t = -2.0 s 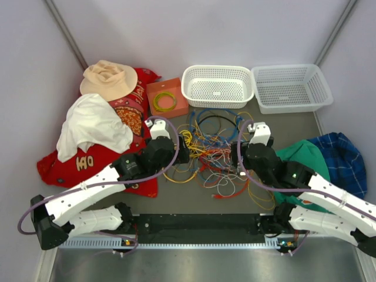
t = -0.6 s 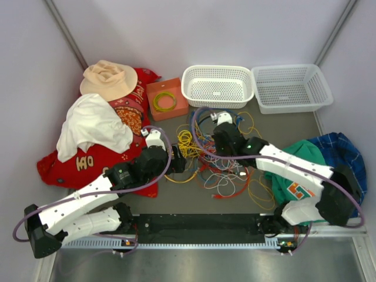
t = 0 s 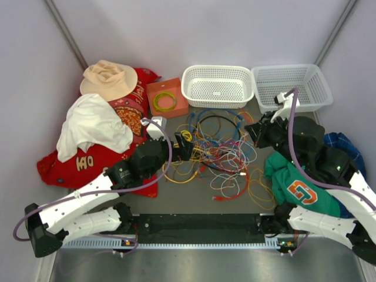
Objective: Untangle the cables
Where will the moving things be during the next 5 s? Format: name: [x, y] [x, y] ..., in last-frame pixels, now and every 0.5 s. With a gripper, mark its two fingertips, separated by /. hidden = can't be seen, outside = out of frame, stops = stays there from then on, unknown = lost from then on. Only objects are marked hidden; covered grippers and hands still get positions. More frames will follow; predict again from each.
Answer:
thin orange cable: [230, 146] [230, 145] [229, 143] [231, 143] [231, 143] [228, 147] [221, 155] [219, 157] [219, 158] [229, 142] [251, 104]
white cable: [231, 165] [231, 165] [231, 165] [231, 165] [231, 165] [227, 164] [219, 161] stops
robot's left gripper: [174, 143]/[193, 144] [213, 139]/[226, 149] [219, 139]/[232, 148] [240, 150]/[251, 165] [238, 149]/[241, 151] [203, 149]/[203, 149] [190, 145]/[190, 145] [191, 141]/[191, 141] [189, 146]/[189, 146] [184, 148]/[184, 148] [179, 158]/[179, 158]
robot's right gripper: [245, 125]/[245, 125] [241, 132]/[241, 132] [239, 134]/[239, 134] [240, 134]/[240, 134] [240, 134]/[240, 134] [247, 122]/[250, 121] [225, 143]/[234, 141] [213, 163]/[226, 159] [211, 165]/[214, 164] [224, 128]/[224, 128] [257, 73]/[257, 73]

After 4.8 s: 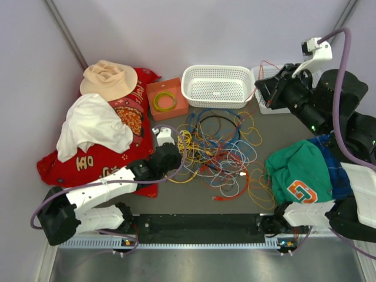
thin orange cable: [251, 107] [252, 100] [251, 105] [242, 109] [239, 113] [227, 113] [209, 109] [216, 104] [216, 111] [216, 125] [217, 130]
white cable: [219, 163] [216, 164] [214, 169] stops
robot's left gripper: [180, 156]/[180, 156] [164, 162]/[179, 160] [177, 135]/[194, 137] [219, 136]/[233, 153] [236, 117]/[250, 130] [232, 99]/[232, 99] [218, 53]/[218, 53] [226, 81]/[226, 81] [225, 88]/[225, 88] [203, 96]/[221, 100] [191, 106]/[210, 109]
robot's right gripper: [256, 81]/[256, 81] [265, 69]/[265, 69] [261, 76]/[261, 76] [247, 84]/[247, 84] [237, 94]/[237, 94] [243, 108]/[266, 105] [242, 128]/[260, 124] [215, 120]/[222, 117] [203, 116]/[206, 115] [218, 117]/[218, 117] [227, 120]/[227, 120]

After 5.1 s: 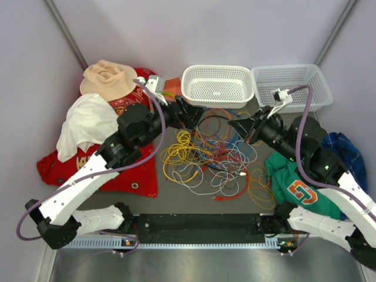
thin orange cable: [217, 130] [221, 130] [222, 129] [216, 127] [212, 125] [207, 123] [203, 119] [200, 109] [196, 92] [206, 78] [212, 79]
thin red cable: [221, 160] [221, 160] [221, 160] [220, 162] [215, 172] [209, 182] [207, 187] stops
robot's left gripper: [186, 104]/[205, 107] [197, 114]/[214, 122] [209, 114]/[209, 114] [187, 103]/[187, 103] [195, 97]/[195, 97] [199, 93]/[199, 93] [198, 95]/[198, 95] [189, 87]/[189, 87] [181, 50]/[181, 50] [192, 23]/[192, 23] [202, 59]/[202, 59]
robot's right gripper: [229, 120]/[229, 120] [231, 120]/[231, 120] [231, 122]/[231, 122] [235, 122]/[235, 122] [226, 127]/[235, 123] [205, 132]/[214, 128] [199, 127]/[210, 123] [226, 123]/[241, 118] [230, 127]/[245, 123] [232, 124]/[248, 120] [231, 128]/[247, 125]

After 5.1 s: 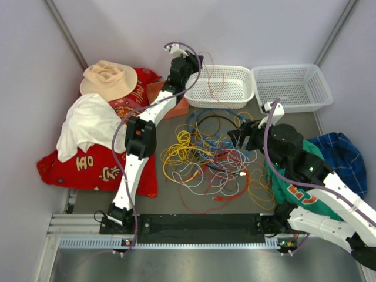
thin orange cable: [214, 81] [211, 77] [214, 89] [214, 90] [213, 89] [213, 89] [212, 89] [213, 89] [216, 88] [217, 87] [215, 90]
robot's left gripper: [201, 57]/[201, 57] [199, 47]/[199, 47] [191, 69]/[205, 62] [216, 74]/[231, 71] [213, 108]/[224, 98] [222, 103]/[226, 97] [222, 103]/[223, 101] [223, 103]/[223, 103] [221, 88]/[221, 88] [212, 74]/[217, 61] [193, 96]/[210, 87]
robot's right gripper: [229, 131]/[245, 128] [229, 131]/[244, 129] [228, 131]/[244, 130] [230, 135]/[245, 134] [234, 135]/[250, 134] [238, 135]/[254, 134] [237, 136]/[253, 136] [236, 138]/[252, 137] [237, 138]/[252, 137] [237, 138]/[252, 137] [231, 143]/[246, 141]

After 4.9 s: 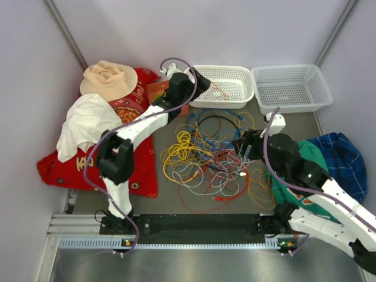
thin orange cable: [238, 167] [238, 167] [238, 167] [234, 157] [254, 129] [255, 127] [249, 128] [246, 132] [249, 133] [253, 109] [233, 111]
thin yellow cable: [258, 187] [258, 187] [258, 187] [258, 187] [250, 167] stops
robot's left gripper: [196, 92]/[210, 82] [168, 151]/[189, 148] [156, 161]/[177, 158] [155, 156]/[174, 153] [165, 134]/[183, 135] [207, 141]/[220, 156] [235, 140]/[245, 158] [252, 139]/[261, 157] [259, 142]/[259, 142] [232, 102]/[232, 102] [207, 76]/[207, 76]
robot's right gripper: [233, 141]/[248, 140] [216, 157]/[229, 155] [217, 158]/[220, 158] [218, 125]/[218, 125] [261, 85]/[261, 85] [255, 89]/[255, 89] [249, 96]/[249, 96] [247, 100]/[247, 100] [250, 105]/[250, 105] [265, 122]/[283, 120] [250, 137]/[271, 135]

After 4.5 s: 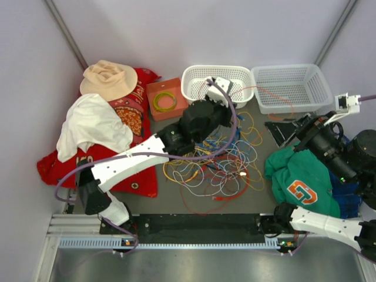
thin orange cable: [254, 109] [234, 111] [215, 112] [206, 108] [212, 100] [212, 98] [209, 99] [206, 102] [204, 106] [205, 116] [210, 125]
robot's left gripper: [235, 104]/[235, 104] [208, 77]/[208, 77] [200, 61]/[201, 62] [207, 44]/[207, 44] [215, 27]/[215, 27] [214, 10]/[214, 10] [204, 32]/[204, 32] [203, 24]/[203, 24] [206, 28]/[206, 28] [215, 104]/[215, 104] [226, 105]/[226, 105]
robot's right gripper: [265, 121]/[282, 119] [251, 137]/[272, 135] [244, 139]/[264, 137] [245, 142]/[265, 138] [244, 140]/[265, 136] [244, 139]/[265, 134] [235, 142]/[256, 137] [234, 145]/[254, 140] [242, 143]/[262, 140] [240, 144]/[259, 142] [223, 133]/[241, 129]

